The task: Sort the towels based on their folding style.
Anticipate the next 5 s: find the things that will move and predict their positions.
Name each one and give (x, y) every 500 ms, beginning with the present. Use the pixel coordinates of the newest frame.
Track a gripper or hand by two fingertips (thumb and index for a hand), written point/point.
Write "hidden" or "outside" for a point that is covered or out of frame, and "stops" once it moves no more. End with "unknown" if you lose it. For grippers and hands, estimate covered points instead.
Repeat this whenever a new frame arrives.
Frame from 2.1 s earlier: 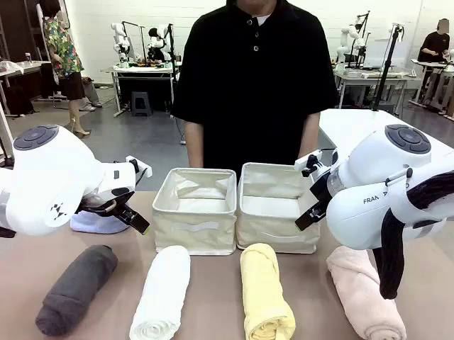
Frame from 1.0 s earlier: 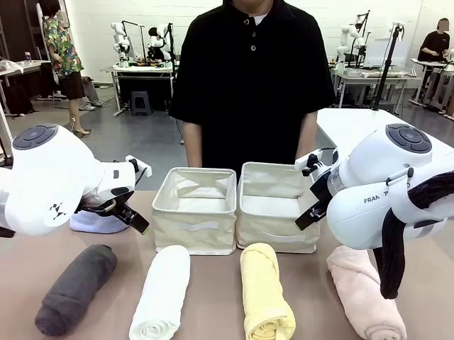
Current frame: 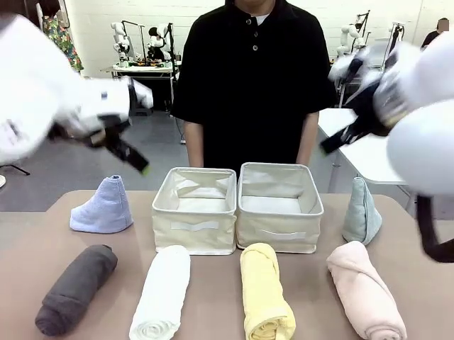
dark gray rolled towel: (77, 289) (77, 289) (77, 289) (77, 289) (77, 289) (77, 289) (77, 289) (77, 289) (127, 230) (178, 172) (226, 149)
hand on the left: outside outside outside outside outside outside (185, 183)/(172, 194) (100, 278)/(50, 286) (143, 218)/(107, 237) (187, 158)/(165, 189) (229, 136)/(222, 167)
robot's left gripper: (147, 178)/(123, 160) (135, 101)/(103, 79) (139, 110)/(108, 88) (93, 105)/(76, 104) outside outside outside outside stops
robot's right gripper: (350, 141)/(318, 157) (401, 78)/(357, 103) (404, 75)/(360, 98) (436, 107)/(428, 100) outside outside outside outside stops

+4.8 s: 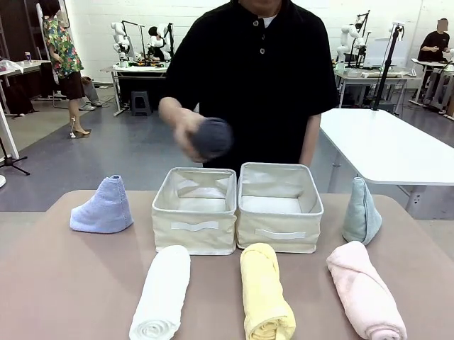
dark gray rolled towel: (209, 137) (252, 167) (276, 189) (273, 196) stops
blue triangle-folded towel: (104, 209) (104, 209) (104, 209) (104, 209) (104, 209) (104, 209) (104, 209) (104, 209) (104, 209) (104, 208) (72, 174)
hand on the left: (213, 122)/(199, 159) (253, 157)/(256, 179) (276, 180)/(289, 193) (274, 185)/(285, 198) (206, 176)/(201, 188) outside outside outside outside (243, 140)/(242, 149) (192, 246)/(167, 264)
robot's left gripper: outside outside (60, 160)/(71, 144) (75, 182)/(87, 165) (74, 182)/(87, 165) (82, 189)/(95, 173) (94, 194)/(105, 180) (109, 202)/(118, 189) (113, 200)/(115, 197) (113, 199)/(115, 195) (83, 163)/(86, 160)

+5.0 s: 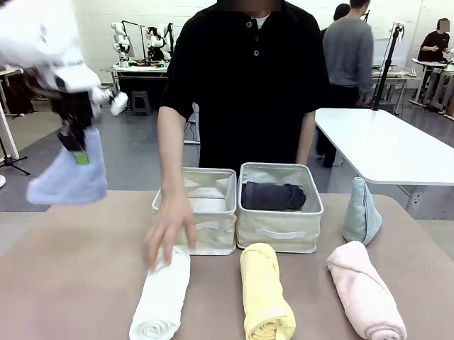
white rolled towel: (162, 295) (160, 297) (183, 243) (254, 193) (274, 199) (274, 206) stops
blue triangle-folded towel: (72, 174) (37, 161) (6, 183) (0, 188) (30, 184) (89, 172) (127, 164) (131, 162) (184, 159) (197, 172) (202, 187)
hand on the left: (192, 246)/(167, 264) (184, 293)/(145, 318) (195, 218)/(170, 242) (269, 178)/(275, 193) (288, 191)/(302, 205) (267, 170)/(274, 180) (238, 149)/(238, 156) outside outside outside outside
robot's left gripper: (83, 163)/(86, 160) (40, 150)/(44, 146) outside outside (7, 177)/(10, 171) (129, 153)/(133, 149) (134, 151)/(137, 147) (140, 150)/(143, 146) (194, 147)/(196, 143) (213, 157)/(214, 154) (213, 172)/(214, 170)

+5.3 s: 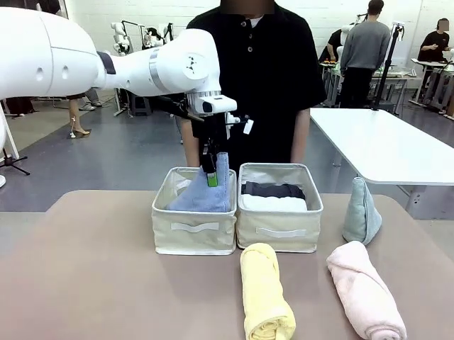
yellow rolled towel: (265, 295) (265, 295) (265, 295) (265, 295) (270, 293) (298, 220) (301, 174) (276, 191) (276, 205) (276, 215) (276, 219)
blue triangle-folded towel: (203, 197) (204, 210) (204, 216) (204, 216) (204, 215) stops
hand on the right: outside outside (296, 131)/(289, 138) (266, 242)/(288, 270) (253, 275)/(284, 309) (280, 203)/(312, 219) (282, 152)/(305, 163) (258, 168)/(265, 192) (261, 191)/(270, 210) (262, 208)/(274, 219) (272, 186)/(283, 196)
robot's left gripper: (214, 183)/(215, 181) (214, 203)/(215, 200) (214, 217)/(216, 213) (211, 220)/(214, 210) (209, 220)/(214, 204) (213, 205)/(217, 188) (184, 161)/(189, 145) (93, 149)/(100, 129) (87, 153)/(96, 133) (84, 142)/(93, 123) outside/(6, 58)

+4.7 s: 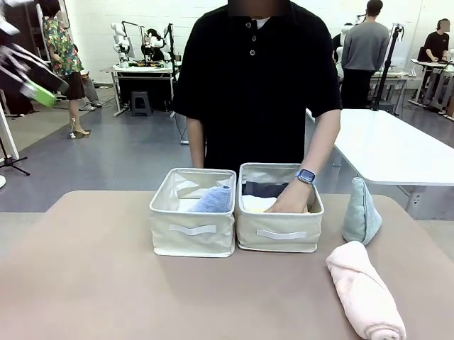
pink rolled towel: (366, 293) (366, 293) (366, 293) (366, 293) (366, 293) (366, 293) (366, 293) (366, 293) (364, 280) (342, 213) (277, 169)
hand on the right: (265, 212)/(276, 222) (277, 169)/(287, 178) outside outside outside outside outside (322, 238)/(364, 249) (333, 264)/(376, 279) (321, 199)/(354, 198) (264, 164)/(275, 178)
robot's left gripper: (57, 107)/(68, 93) outside outside outside stops
robot's right gripper: outside outside outside outside outside (430, 165)/(416, 166) (379, 194)/(363, 204) outside outside outside outside

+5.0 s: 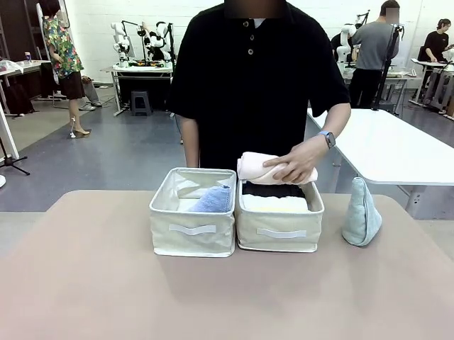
robot's right gripper: outside outside (402, 164)/(369, 169) (399, 176)/(366, 183) (391, 193)/(350, 185) (339, 187)/(309, 169) (358, 196)/(326, 182) (376, 198)/(339, 189) (378, 200)/(342, 192) (366, 200)/(359, 199) (363, 201)/(361, 200)

